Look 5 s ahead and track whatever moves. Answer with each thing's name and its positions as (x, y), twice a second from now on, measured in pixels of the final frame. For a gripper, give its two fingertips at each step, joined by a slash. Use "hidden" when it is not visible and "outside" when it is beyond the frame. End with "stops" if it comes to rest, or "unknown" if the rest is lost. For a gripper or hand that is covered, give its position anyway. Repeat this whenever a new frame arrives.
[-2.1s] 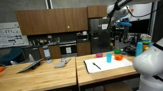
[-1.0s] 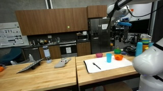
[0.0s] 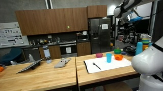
gripper: (135, 37)/(130, 39) (149, 36)/(144, 40) (151, 41)/(144, 45) (144, 43)/(139, 46) (139, 42)/(136, 45) (138, 42)/(136, 46) (132, 44)/(132, 48) (131, 46)/(133, 50) (128, 47)/(131, 51) (124, 49)/(127, 53) (122, 51)/(125, 55)

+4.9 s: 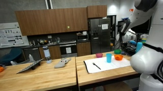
gripper: (122, 51)/(125, 55) (122, 51)/(124, 55) (125, 51)/(124, 55) (125, 51)/(123, 55) (122, 54)/(120, 56) (121, 53)/(117, 54) (122, 54)/(116, 54) (120, 55)/(114, 55) (120, 55)/(113, 54) (119, 55)/(113, 55) (117, 55)/(111, 55)

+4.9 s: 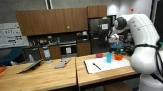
orange plastic bowl: (119, 57) (118, 57) (118, 56) (120, 57) (122, 56) (123, 56) (123, 55) (123, 51) (120, 47) stops
gripper: (118, 55)/(112, 55) (116, 55)/(112, 56) (115, 56)/(114, 56) (116, 56)/(116, 56) (118, 55)/(118, 55) (119, 55)/(119, 55) (119, 55)/(118, 55) (119, 49)/(119, 49) (116, 47)/(116, 47) stops

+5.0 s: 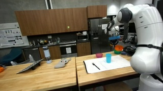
orange plastic bowl: (119, 48) (115, 48) (111, 48) (107, 48) (104, 48) (103, 48) (102, 48) (100, 49) (97, 49) (95, 50) (95, 49)
gripper: (115, 47)/(115, 47) (111, 48)/(111, 48) (108, 48)/(107, 48) (103, 47)/(103, 47) (101, 47)/(100, 47) (100, 47)/(99, 47) (99, 48)/(99, 48) (96, 51)/(96, 51) (93, 51)/(93, 51) (92, 48)/(92, 48) (93, 47)/(93, 47)

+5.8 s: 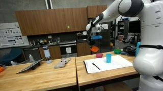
orange plastic bowl: (94, 49) (88, 57) (88, 58) (90, 58) (92, 56) (94, 54) (96, 53) (97, 52) (98, 52) (102, 54) (106, 57)
gripper: (92, 48)/(91, 48) (84, 56)/(83, 56) (84, 58)/(84, 58) (84, 58)/(84, 58) (88, 56)/(88, 56) (91, 53)/(91, 53) (93, 52)/(92, 52) (94, 51)/(94, 51) (95, 51)/(95, 51) (98, 54)/(98, 54) (104, 56)/(104, 56)

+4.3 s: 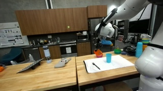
orange plastic bowl: (98, 53) (105, 57) (107, 56) (108, 55) (109, 54) (109, 51) (108, 50) stops
gripper: (96, 52)/(95, 52) (104, 56)/(104, 56) (104, 56)/(104, 56) (105, 56)/(105, 56) (108, 53)/(108, 53) (108, 51)/(108, 51) (108, 50)/(108, 50) stops

